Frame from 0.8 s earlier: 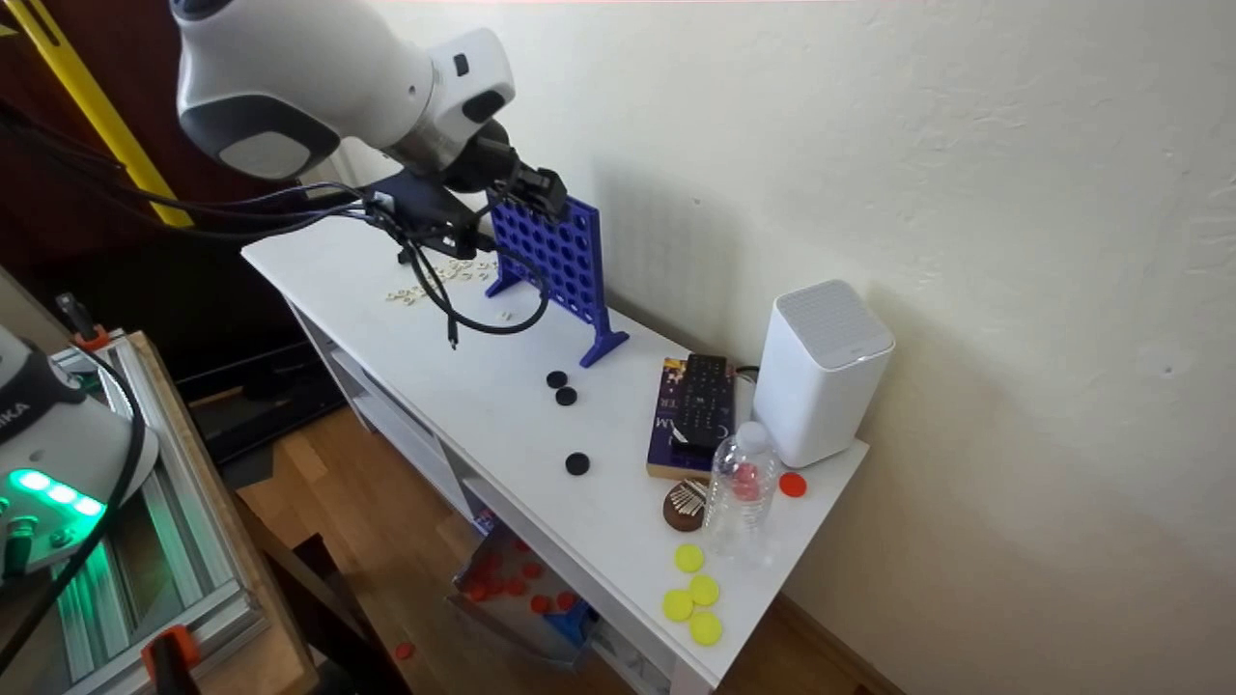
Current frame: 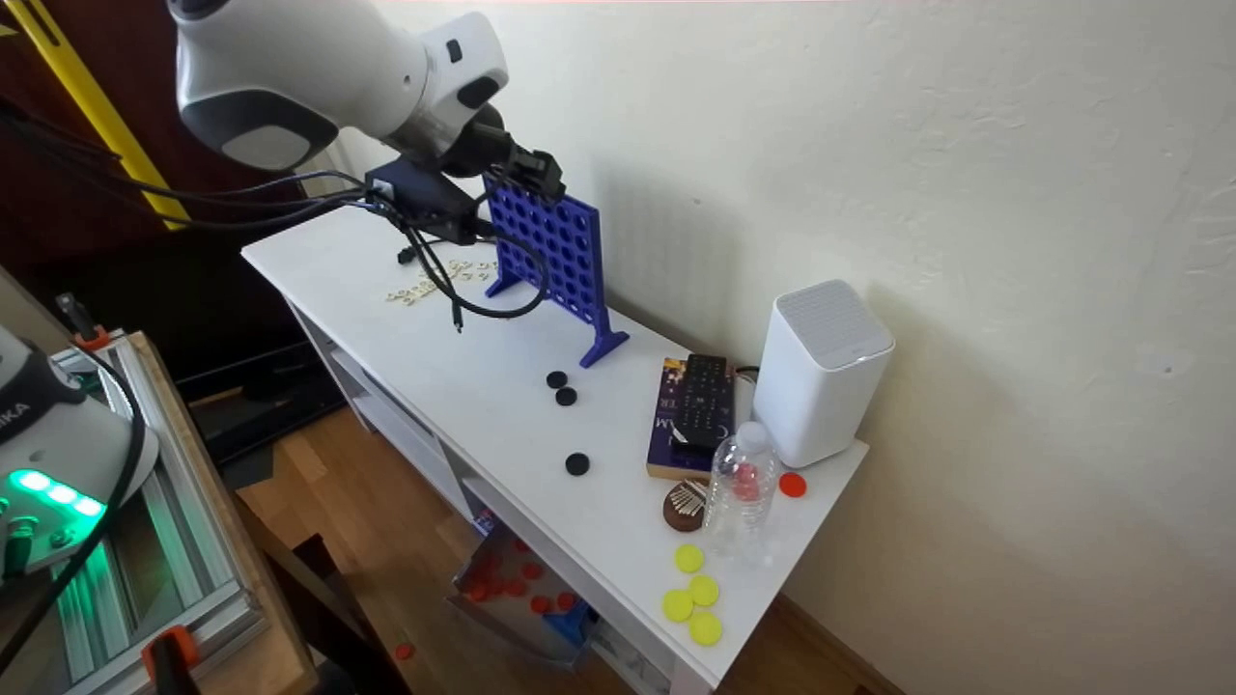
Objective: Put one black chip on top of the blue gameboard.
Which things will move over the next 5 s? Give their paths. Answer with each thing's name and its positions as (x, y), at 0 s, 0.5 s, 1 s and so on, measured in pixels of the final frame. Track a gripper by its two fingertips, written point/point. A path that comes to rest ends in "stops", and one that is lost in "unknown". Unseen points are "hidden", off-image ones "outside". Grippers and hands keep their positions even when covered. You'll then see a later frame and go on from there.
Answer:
black chip: (554, 195) (554, 195) (556, 195) (574, 199) (577, 190) (576, 193) (578, 193) stops
gripper: (561, 195)/(540, 189) (561, 196)/(540, 190) (564, 194)/(543, 188) (582, 204)/(561, 196) (583, 192)/(562, 185) (580, 200)/(558, 194) (582, 198)/(560, 192) (588, 194)/(567, 189) stops

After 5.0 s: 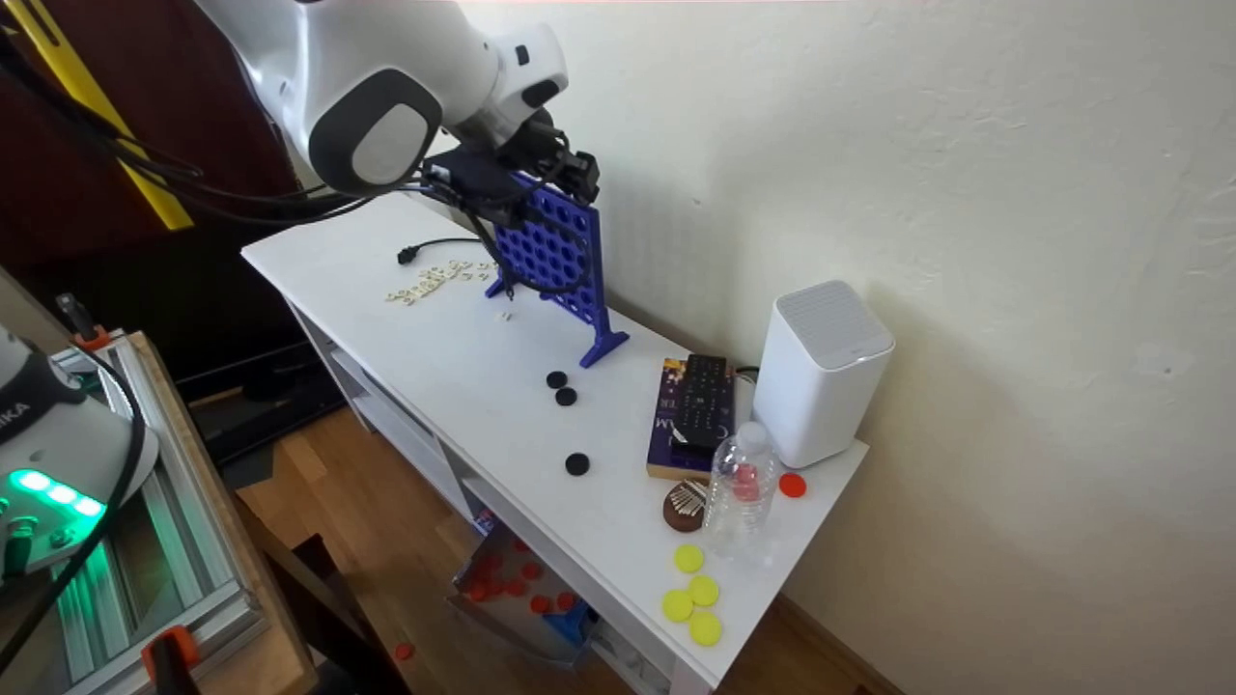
gripper: (594, 196)/(573, 190) (593, 200)/(573, 193) (594, 203)/(574, 197) (596, 203)/(576, 197) (596, 196)/(576, 190) (594, 199)/(574, 193) (587, 208)/(567, 202) (595, 214)/(555, 201) (585, 201)/(533, 184) (557, 228)/(509, 203) (561, 219)/(513, 192)

